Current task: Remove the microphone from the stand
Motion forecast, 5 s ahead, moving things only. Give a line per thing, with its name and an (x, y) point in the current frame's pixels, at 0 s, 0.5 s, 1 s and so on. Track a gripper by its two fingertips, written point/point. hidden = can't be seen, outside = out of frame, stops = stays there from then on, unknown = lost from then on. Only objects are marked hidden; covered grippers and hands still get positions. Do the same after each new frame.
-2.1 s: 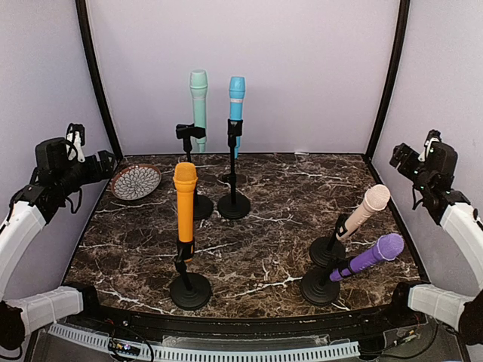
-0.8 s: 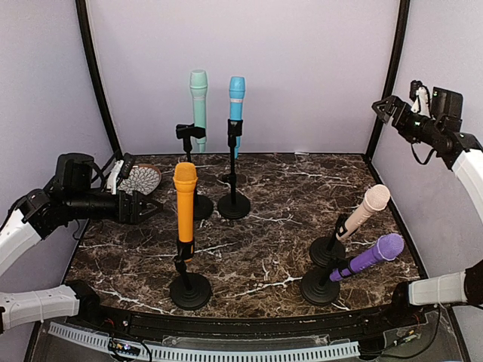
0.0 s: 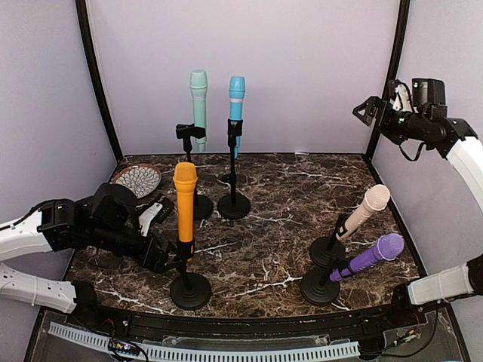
orange microphone: (186, 209) (186, 209) (187, 207) (201, 204) (223, 201) (246, 197) (248, 197) (247, 197) (240, 194) stops
short black microphone stand: (189, 281) (189, 281) (188, 279) (194, 274) (207, 267) (220, 260) stops
left gripper: (183, 264)/(181, 250) (183, 263)/(183, 253) (182, 261)/(182, 253) (190, 255)/(191, 249) (206, 248)/(207, 242) (221, 240)/(223, 235) (223, 240)/(225, 235) (224, 240)/(226, 235) (224, 240)/(226, 235) (225, 239)/(227, 235) (221, 245)/(227, 233)
right gripper: (352, 112)/(356, 109) (345, 108)/(348, 106) (346, 105)/(349, 102) (326, 112)/(329, 109) (290, 127)/(293, 123) (254, 141)/(257, 137) (238, 161)/(243, 157) (231, 178)/(238, 169) (217, 175)/(226, 167) (226, 181)/(234, 175) (229, 183)/(236, 177)

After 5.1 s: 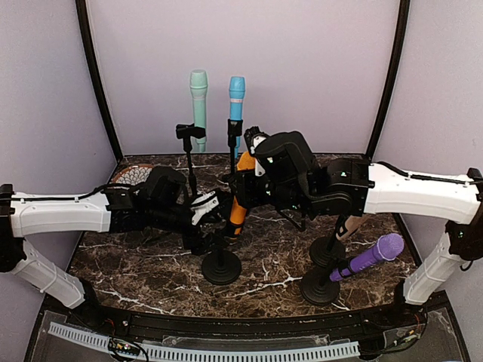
orange microphone: (241, 193) (242, 193) (245, 193) (249, 193) (248, 192) (247, 191) (250, 192) stops
left gripper: (220, 246)/(226, 232) (225, 244)/(227, 237) (226, 243)/(228, 237) (227, 242)/(229, 236) (228, 242)/(229, 236) (229, 242)/(231, 236) (232, 244)/(233, 238) stops
right gripper: (229, 183)/(236, 177) (229, 184)/(237, 178) (232, 185)/(240, 179) (237, 186)/(244, 180) (236, 184)/(243, 179) (234, 182)/(242, 177) (238, 184)/(246, 179) (241, 185)/(249, 181) (241, 182)/(248, 178) (238, 179)/(246, 174) (237, 179)/(246, 174)

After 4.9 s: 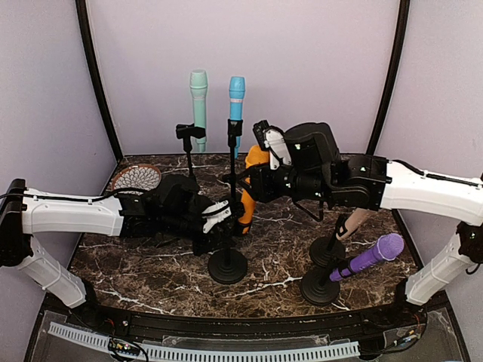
orange microphone: (251, 189) (255, 190) (254, 187) (254, 187) (255, 186) (257, 184) (261, 176) (284, 136) (334, 95) (361, 133) (361, 169)
short black microphone stand: (229, 256) (230, 256) (231, 256) (231, 256) (231, 256) (232, 256) (232, 256) (224, 251) (182, 228) (128, 218) (113, 221)
left gripper: (233, 244)/(235, 238) (235, 245)/(236, 239) (235, 245)/(236, 239) (235, 245)/(237, 239) (235, 245)/(237, 239) (236, 245)/(237, 239) (236, 245)/(238, 239) (228, 240)/(230, 234) (185, 215)/(186, 209) (126, 201)/(125, 196) (107, 201)/(108, 197)
right gripper: (236, 179)/(245, 174) (241, 179)/(249, 176) (241, 175)/(249, 171) (242, 174)/(250, 170) (242, 174)/(250, 170) (243, 174)/(251, 170) (248, 165)/(255, 162) (272, 122)/(280, 119) (324, 80)/(332, 78) (354, 120)/(365, 118) (353, 151)/(367, 149)

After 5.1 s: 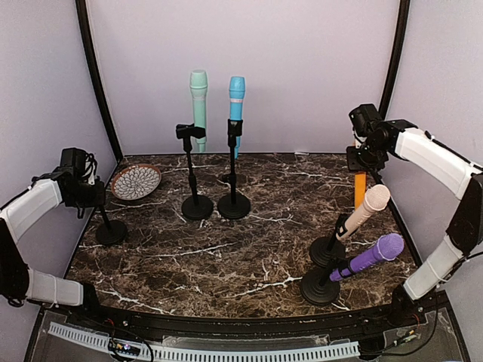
orange microphone: (361, 179) (353, 209) (345, 217) stops
left gripper: (102, 201)/(103, 198) (97, 198)/(100, 194) (98, 197)/(100, 193) (100, 191)/(102, 184) (112, 187)/(113, 180) (134, 187)/(137, 180) (158, 190)/(165, 181) (160, 192)/(167, 184) stops
right gripper: (352, 160)/(368, 158) (344, 187)/(359, 186) (334, 202)/(349, 200) (328, 203)/(349, 201) (331, 182)/(344, 175) (343, 162)/(349, 154) (358, 154)/(363, 150) (366, 177)/(371, 173) (366, 186)/(371, 182) (357, 191)/(364, 185) (354, 197)/(362, 189)

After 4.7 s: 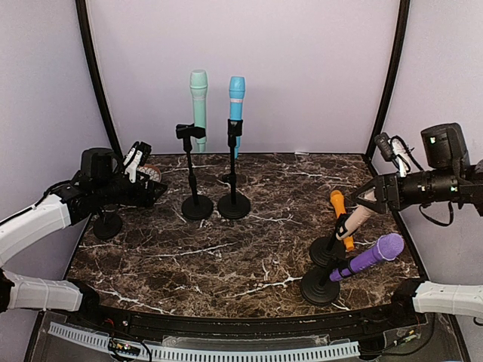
pale pink microphone: (365, 211) (366, 210) (349, 202) (317, 199) (285, 203) (262, 207) (262, 207) (261, 207) (256, 201) (245, 203) (245, 203)
short black microphone stand: (330, 244) (331, 244) (318, 240) (291, 241) (260, 247) (239, 251) (239, 251) (239, 251) (235, 249) (223, 254) (222, 256)
left gripper: (160, 194)/(168, 186) (160, 194)/(168, 186) (161, 195)/(169, 187) (175, 203)/(180, 191) (198, 215)/(197, 198) (216, 219)/(210, 198) (216, 210)/(208, 191) (213, 206)/(204, 187) (217, 220)/(211, 197) (224, 236)/(222, 215) (224, 239)/(226, 226)
right gripper: (351, 198)/(360, 189) (356, 196)/(363, 189) (339, 186)/(346, 180) (307, 179)/(318, 169) (274, 180)/(290, 163) (257, 178)/(278, 159) (254, 190)/(276, 180) (252, 189)/(267, 184) (247, 186)/(258, 181) (238, 187)/(248, 183) (236, 187)/(246, 183)

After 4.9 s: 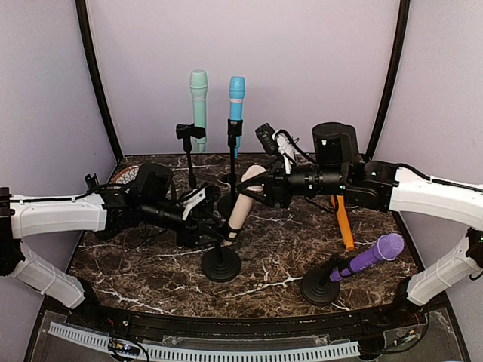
pale pink microphone: (244, 203) (245, 202) (245, 202) (244, 199) (245, 196) (245, 196) (248, 196) (250, 198) (251, 199) (255, 198) (257, 196)
left gripper: (224, 239)/(226, 225) (225, 238)/(226, 229) (225, 238)/(226, 232) (225, 234)/(227, 229) (226, 232)/(227, 227) (226, 232)/(227, 227) (226, 232)/(227, 226) (227, 234)/(229, 229) (229, 236)/(230, 231) stops
right gripper: (236, 188)/(246, 183) (237, 186)/(247, 182) (238, 185)/(248, 180) (237, 171)/(248, 167) (237, 174)/(248, 170) (235, 171)/(248, 168) (238, 170)/(250, 167) (238, 175)/(250, 171) (239, 177)/(250, 174) (244, 173)/(255, 169) (247, 171)/(257, 166)

